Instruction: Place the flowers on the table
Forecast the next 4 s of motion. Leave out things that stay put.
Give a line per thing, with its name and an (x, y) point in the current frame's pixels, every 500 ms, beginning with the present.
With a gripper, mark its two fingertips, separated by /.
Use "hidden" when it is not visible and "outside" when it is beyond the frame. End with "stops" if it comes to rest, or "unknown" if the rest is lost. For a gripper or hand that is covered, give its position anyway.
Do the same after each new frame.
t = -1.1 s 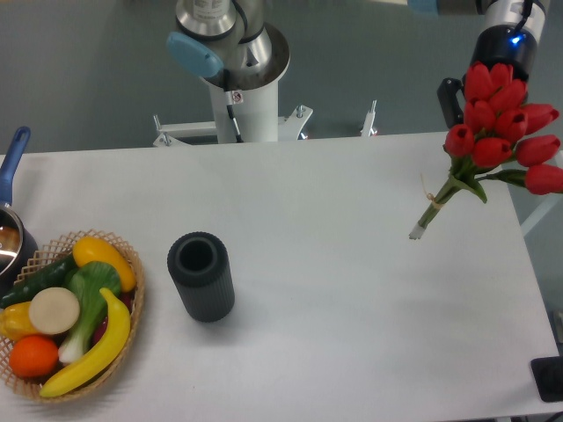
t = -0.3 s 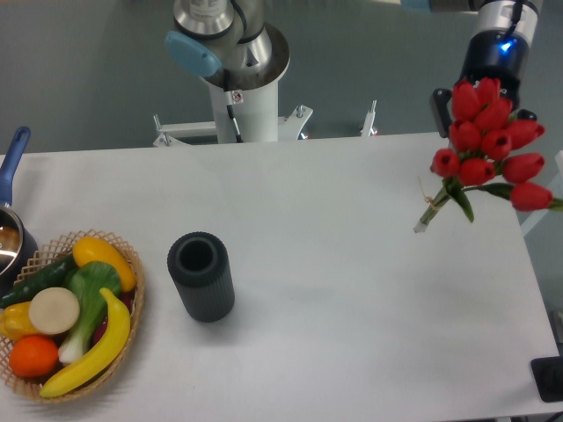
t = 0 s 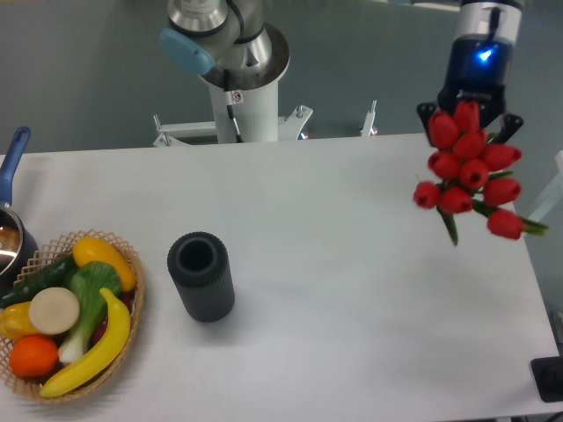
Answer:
red tulip bouquet: (473, 171) (427, 219) (368, 269) (360, 299) (364, 314) (364, 317) stops
gripper: (463, 182)/(448, 179) (436, 204)/(422, 202) (380, 256)/(368, 253) (372, 284)/(361, 280) (382, 304)/(371, 299) (391, 310)/(361, 297) (433, 285)/(380, 271) (480, 231)/(420, 223) (484, 204)/(424, 189)

